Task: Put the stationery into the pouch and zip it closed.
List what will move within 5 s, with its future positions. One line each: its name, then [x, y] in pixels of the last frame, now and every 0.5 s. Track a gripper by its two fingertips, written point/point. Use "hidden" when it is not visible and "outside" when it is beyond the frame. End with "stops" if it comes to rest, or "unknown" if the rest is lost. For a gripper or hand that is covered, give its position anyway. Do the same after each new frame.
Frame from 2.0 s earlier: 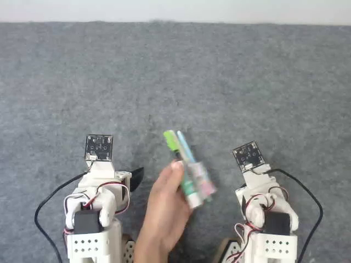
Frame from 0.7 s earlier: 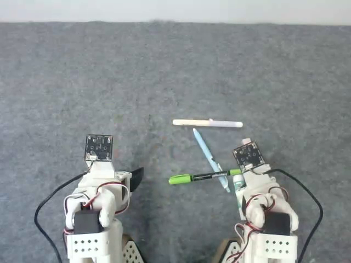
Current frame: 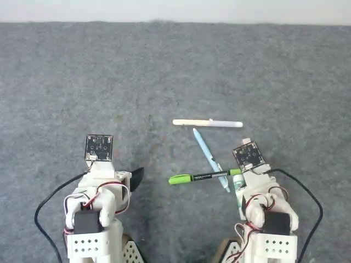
translucent zip pouch with blue trim: hidden hidden hidden [124, 118] [149, 125] [173, 132] [193, 138] [191, 138] [182, 135] [172, 130] [166, 126]
green and black marker: [205, 176] [205, 176] [205, 176] [205, 176] [206, 176] [206, 176] [207, 176] [207, 176] [207, 176] [206, 172] [204, 167]
right gripper: [246, 174]/[252, 172] [246, 174]/[252, 172] [246, 174]/[252, 172] [246, 174]/[252, 172] [246, 174]/[252, 172] [246, 174]/[252, 172] [245, 174]/[253, 171] [239, 175]/[250, 168] [225, 173]/[236, 163] [212, 166]/[223, 156] [209, 163]/[222, 154]

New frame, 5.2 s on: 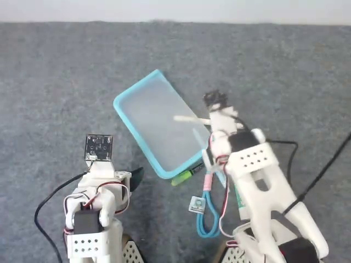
translucent zip pouch with blue trim: [164, 125] [164, 125] [164, 125] [164, 125] [164, 125] [185, 127] [180, 125] [171, 127] [173, 127] stops
green and black marker: [203, 165] [203, 165] [203, 165] [203, 165] [203, 165] [230, 152] stops
light blue pen: [212, 160] hidden hidden hidden hidden [249, 137] hidden hidden hidden hidden hidden
left gripper: [99, 160]/[144, 168] [99, 160]/[144, 168] [98, 157]/[143, 165] [98, 155]/[143, 161] [98, 152]/[142, 158] stops
right gripper: [207, 162]/[222, 153] [201, 171]/[214, 164] [207, 169]/[218, 163] [212, 168]/[222, 163] [217, 166]/[227, 162] [250, 144]/[263, 142] [235, 145]/[248, 142] [227, 147]/[240, 144] [235, 147]/[246, 145] [240, 144]/[248, 143] [241, 145]/[248, 143]

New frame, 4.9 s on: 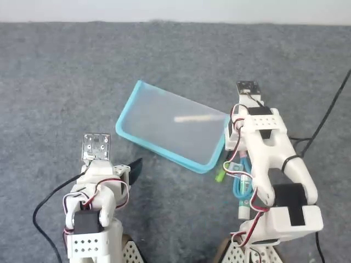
translucent zip pouch with blue trim: [173, 127] [177, 127] [182, 127] [182, 127] [166, 129] [134, 113] [145, 113] [156, 113] [167, 112] [134, 105] [148, 112]
left gripper: [98, 152]/[142, 158] [88, 150]/[129, 154] [79, 148]/[116, 151] [77, 143]/[113, 146] [106, 125]/[150, 136] [138, 131]/[178, 142] [122, 131]/[165, 140] [107, 131]/[152, 137] [92, 131]/[139, 135] [132, 134]/[166, 157] [74, 131]/[121, 131]
right gripper: [240, 146]/[247, 145] [245, 140]/[252, 139] [250, 134]/[257, 133] [247, 129]/[253, 127] [210, 128]/[216, 124] [183, 107]/[188, 102] [191, 113]/[197, 109] [200, 119]/[206, 115] [209, 125]/[214, 121] [162, 138]/[167, 133] [171, 171]/[175, 166]

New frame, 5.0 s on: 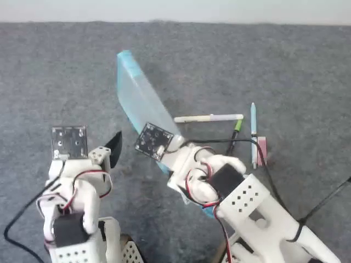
translucent zip pouch with blue trim: [148, 112] [126, 121] [120, 121] [122, 121] [122, 118] [125, 115] [128, 113] [131, 110] [185, 121] [203, 128] [194, 127]
left gripper: [74, 131]/[121, 131] [88, 134]/[132, 145] [105, 138]/[148, 159] [117, 139]/[157, 165] [124, 137]/[161, 158] [123, 137]/[154, 154] [122, 138]/[147, 150] [122, 138]/[139, 146] [134, 142]/[144, 146] [146, 146]/[154, 152] [140, 140]/[148, 146]
right gripper: [171, 171]/[175, 166] [162, 171]/[167, 166] [169, 163]/[173, 158] [173, 159]/[178, 154] [173, 159]/[178, 154] [176, 159]/[180, 154] [178, 159]/[182, 154] [180, 159]/[185, 155] [181, 174]/[186, 168] [172, 190]/[179, 179] [176, 190]/[186, 176]

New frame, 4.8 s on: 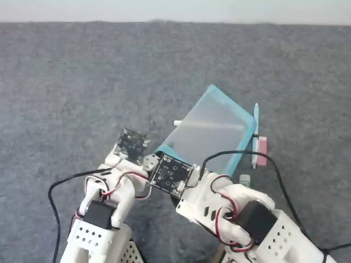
translucent zip pouch with blue trim: [210, 131] [173, 120] [148, 113] [145, 112] [138, 111] stops
left gripper: [148, 144]/[156, 151] [126, 136]/[135, 139] [106, 132]/[113, 134] [104, 131]/[111, 134] [99, 131]/[106, 133] stops
right gripper: [173, 196]/[180, 182] [181, 181]/[192, 166] [187, 171]/[195, 156] [188, 169]/[196, 154] [198, 171]/[204, 154] [220, 167]/[231, 155] [243, 163]/[257, 156] [253, 156]/[268, 152] [259, 152]/[270, 151] [260, 147]/[276, 147] [262, 150]/[274, 149]

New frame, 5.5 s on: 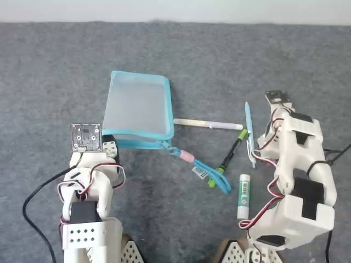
translucent zip pouch with blue trim: [139, 110] [156, 113] [172, 116] [175, 115] [168, 108] [166, 107] [170, 108] [176, 114] [152, 113] [142, 110] [138, 109]
pink eraser: hidden hidden [195, 156] [186, 151] hidden hidden hidden [183, 120] [172, 97] [160, 89] [153, 87]
left gripper: [100, 132]/[108, 135] [116, 130]/[122, 135] [131, 128]/[137, 135] [136, 127]/[142, 135] [141, 128]/[148, 136] [149, 131]/[156, 139] [150, 131]/[157, 139] [139, 134]/[146, 139] [110, 131]/[117, 134] [101, 130]/[109, 133] [99, 130]/[106, 132]
right gripper: [264, 152]/[273, 151] [231, 156]/[239, 152] [199, 159]/[206, 152] [183, 155]/[189, 148] [183, 133]/[191, 128] [183, 126]/[191, 122] [181, 128]/[194, 122] [202, 122]/[215, 112] [230, 148]/[244, 142] [231, 159]/[246, 154] [228, 163]/[243, 159]

